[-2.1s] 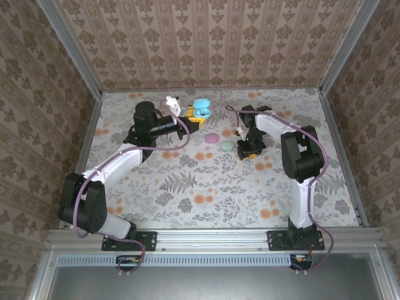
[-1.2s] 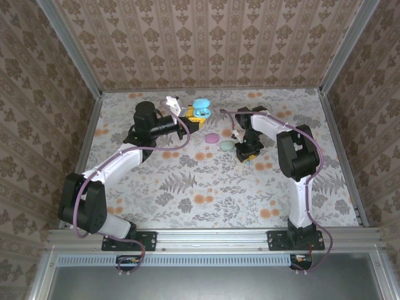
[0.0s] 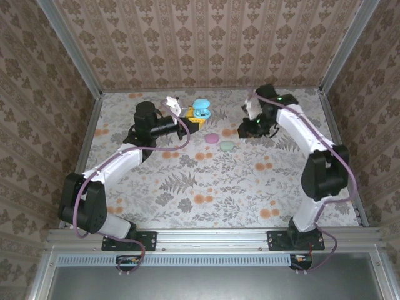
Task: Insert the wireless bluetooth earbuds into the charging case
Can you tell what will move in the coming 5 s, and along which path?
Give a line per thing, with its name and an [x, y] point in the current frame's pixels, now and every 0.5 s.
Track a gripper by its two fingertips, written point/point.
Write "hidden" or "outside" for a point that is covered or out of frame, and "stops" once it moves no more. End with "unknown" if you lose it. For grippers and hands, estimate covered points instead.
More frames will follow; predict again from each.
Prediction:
blue earbud: [243, 139] [220, 112] [212, 112] [211, 112] [210, 112] [208, 112] [207, 111] [206, 113] [207, 112] [208, 112] hidden
robot's left gripper: [201, 113]/[204, 119] [202, 113]/[205, 119] [204, 113]/[206, 119] [204, 113]/[206, 119] [204, 113]/[207, 120] [204, 113]/[206, 119] [203, 112]/[206, 118] [203, 113]/[206, 119] [204, 112]/[206, 118] [204, 112]/[206, 119] [208, 115]/[210, 122]
robot's right gripper: [239, 138]/[242, 138] [218, 107]/[220, 108] [210, 107]/[212, 108] [209, 108]/[211, 109] [208, 109]/[210, 109] [206, 109]/[209, 110] [205, 107]/[208, 108] [206, 109]/[210, 109] [207, 108]/[213, 109] [214, 96]/[221, 98] [208, 96]/[214, 100]

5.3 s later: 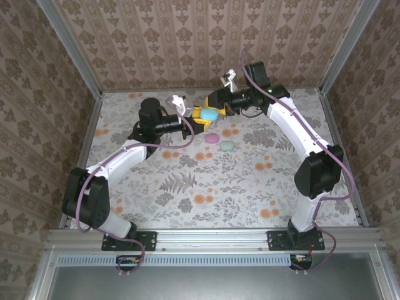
blue charging case: [209, 114] [209, 113] [209, 112] [210, 115] [214, 130] [217, 147] [215, 166] stops
robot's left gripper: [208, 115]/[210, 121] [208, 113]/[211, 120] [208, 112]/[211, 118] [209, 113]/[211, 120] [206, 114]/[211, 129] [190, 118]/[200, 134] [187, 116]/[198, 131] [183, 116]/[196, 130] [138, 121]/[159, 123] [124, 137]/[146, 138] [122, 144]/[143, 144]
robot's right gripper: [205, 105]/[211, 109] [211, 105]/[215, 112] [209, 110]/[212, 116] [209, 114]/[211, 117] [216, 123]/[217, 126] [216, 150]/[219, 153] [215, 166]/[218, 168] [219, 163]/[230, 167] [273, 125]/[297, 130] [267, 138]/[288, 139] [266, 140]/[288, 140]

